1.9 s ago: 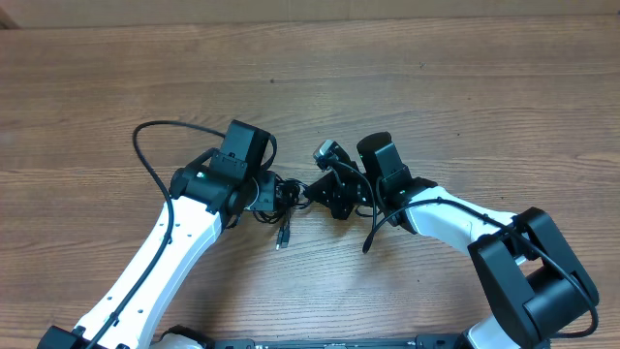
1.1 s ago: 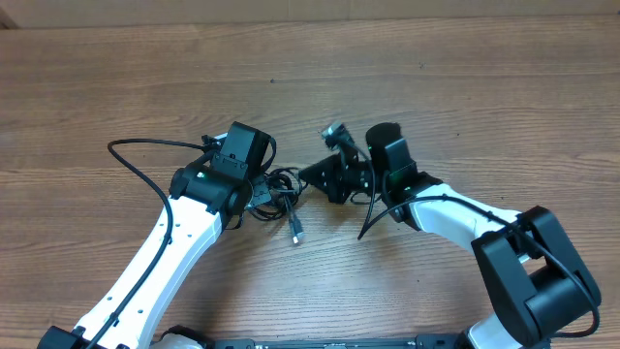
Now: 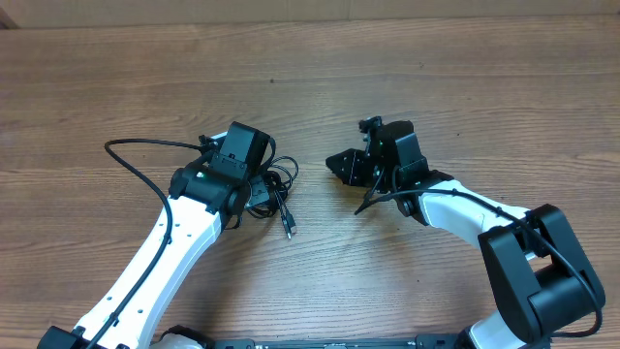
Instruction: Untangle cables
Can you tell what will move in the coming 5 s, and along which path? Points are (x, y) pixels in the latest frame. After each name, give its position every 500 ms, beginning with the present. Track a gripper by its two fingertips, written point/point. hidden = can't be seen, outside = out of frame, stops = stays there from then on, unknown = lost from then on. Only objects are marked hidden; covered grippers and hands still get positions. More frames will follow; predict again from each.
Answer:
tangled black cables: (273, 194) (277, 192) (283, 193) (283, 194) (279, 196) (279, 199) (287, 200) (291, 201) (274, 197) (263, 194) (265, 197)
robot's left gripper: (238, 190)/(238, 190) (245, 178)/(245, 178) (274, 177)/(274, 177) (285, 174)/(286, 174) (274, 180)/(275, 180) (274, 187)/(274, 187) (287, 192)/(287, 192) (279, 186)/(279, 186) (242, 179)/(242, 179) (238, 178)/(239, 178) (244, 179)/(245, 179)
robot's right gripper: (330, 164)/(335, 164) (315, 179)/(322, 175) (316, 185)/(321, 180) (306, 197)/(315, 185) (306, 199)/(315, 185) (305, 201)/(316, 183) (309, 197)/(313, 190) (311, 193)/(311, 193) (312, 190)/(312, 190) (307, 196)/(323, 179) (306, 197)/(321, 182)

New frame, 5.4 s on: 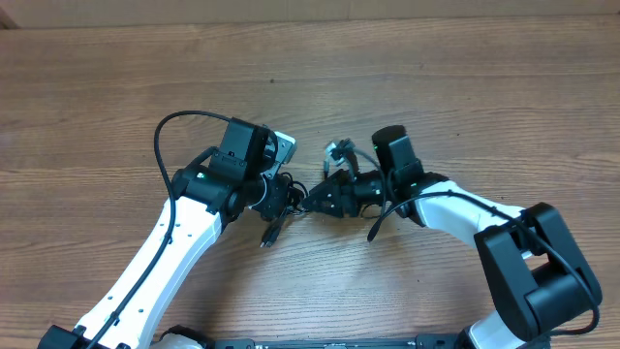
tangled black cables: (285, 202) (301, 205) (314, 198) (311, 202) (308, 206) (305, 208) (302, 202) (304, 208) (305, 213) (308, 205) (312, 203)
robot's left gripper: (276, 186)/(276, 187) (299, 195)/(299, 195) (307, 186)/(307, 186) (305, 186)/(305, 187) (287, 197)/(287, 197) (283, 212)/(283, 212) (288, 217)/(288, 217) (288, 218)/(288, 219) (290, 213)/(290, 214) (298, 189)/(298, 189) (305, 189)/(305, 190)
robot's right gripper: (307, 203)/(312, 195) (329, 195)/(329, 187) (328, 197)/(328, 188) (323, 199)/(322, 198) (322, 197)/(322, 197) (321, 190)/(321, 190) (327, 174)/(327, 174) (365, 189)/(365, 189) (353, 174)/(367, 180) (331, 188)/(342, 183) (325, 196)/(332, 190)

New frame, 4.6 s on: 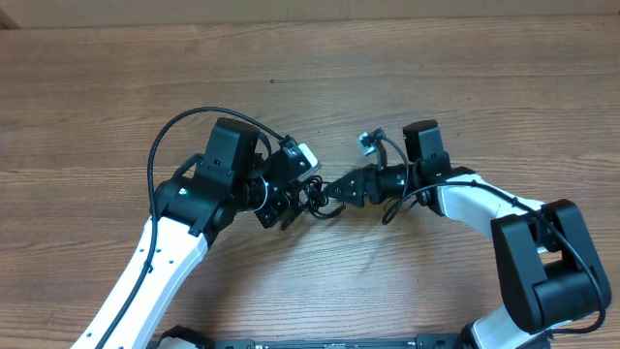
tangled black cables: (310, 200) (313, 204) (312, 202) (314, 200) (316, 201) (319, 202) (318, 206) (315, 215) (311, 217) (310, 206) (311, 204)
robot's left gripper: (298, 187)/(299, 187) (305, 190)/(306, 190) (305, 191)/(305, 192) (301, 205)/(301, 205) (301, 206)/(301, 206) (300, 208)/(300, 208) (301, 207)/(301, 208) (296, 202)/(296, 203) (287, 197)/(295, 204) (273, 187)/(309, 217) (256, 205)/(297, 227)
robot's right gripper: (327, 193)/(337, 186) (325, 197)/(332, 192) (329, 196)/(329, 196) (340, 186)/(340, 186) (351, 197)/(352, 197) (359, 201)/(359, 201) (386, 178)/(386, 179) (365, 160)/(387, 187) (362, 166)/(385, 188) (361, 171)/(384, 191) (360, 175)/(384, 189)

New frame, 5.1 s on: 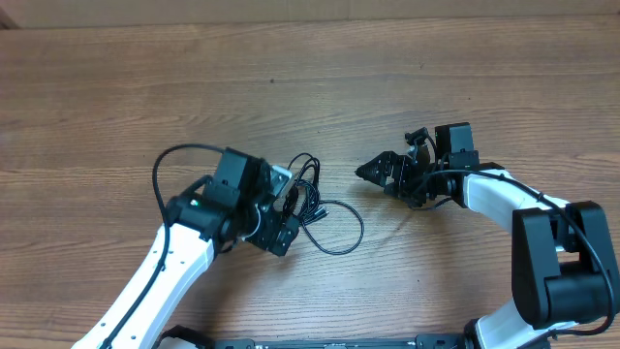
robot's left gripper: (254, 213)/(294, 233) (256, 206)/(294, 226) (243, 201)/(283, 217) (235, 203)/(276, 213) (235, 204)/(276, 213) (240, 197)/(280, 203) (250, 191)/(287, 197) (245, 189)/(284, 196) (241, 184)/(281, 191) (245, 177)/(285, 186) (246, 179)/(285, 190)

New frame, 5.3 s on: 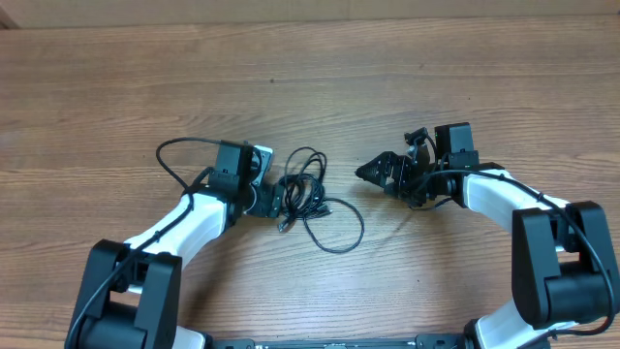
tangled black cables: (313, 200) (299, 200) (301, 202) (326, 213) (293, 170) (294, 174) (310, 188) (310, 192) (309, 197) (306, 205) (308, 200)
robot's left gripper: (245, 191)/(279, 200) (255, 198)/(264, 200) (268, 199)/(269, 199) (295, 202)/(295, 202) (271, 170)/(271, 170) (273, 174)/(273, 174) (290, 187)/(290, 187) (293, 190)/(293, 190) (289, 203)/(289, 203) (284, 208)/(284, 208) (289, 200)/(289, 200)
robot's right gripper: (360, 175)/(384, 189) (360, 175)/(384, 189) (358, 176)/(382, 188) (352, 175)/(358, 178) (352, 170)/(355, 171) (327, 166)/(324, 158) (310, 175)/(309, 172) (310, 173)/(310, 173) (310, 176)/(310, 176) (314, 167)/(314, 166) (314, 167)/(314, 166)

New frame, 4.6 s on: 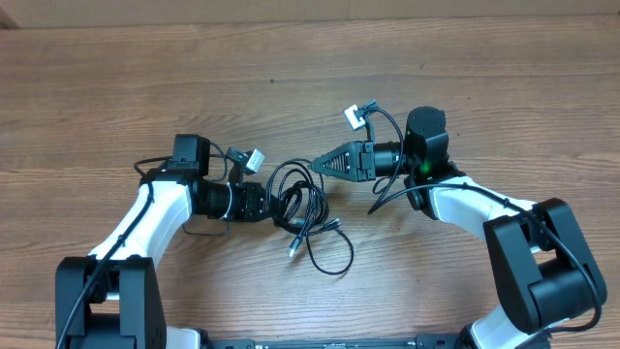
tangled black cables: (305, 207) (309, 199) (309, 199) (314, 196) (320, 202) (323, 211) (323, 219) (327, 220) (333, 216) (334, 215) (329, 218)
robot's left gripper: (284, 208)/(284, 208) (291, 197)/(291, 197) (292, 196)/(292, 196) (295, 193)/(296, 193) (300, 195)/(301, 195) (307, 200)/(307, 200) (304, 220)/(304, 220) (303, 235)/(303, 235) (302, 239)/(302, 239) (296, 248)/(297, 248) (271, 246)/(271, 246)
robot's right gripper: (314, 167)/(314, 166) (314, 168)/(314, 167) (314, 169)/(315, 168) (310, 172)/(311, 170) (310, 171)/(311, 170) (310, 170)/(310, 170) (311, 172)/(311, 172) (321, 177)/(321, 177) (349, 167)/(349, 167) (370, 156)/(370, 156) (387, 159)/(387, 159)

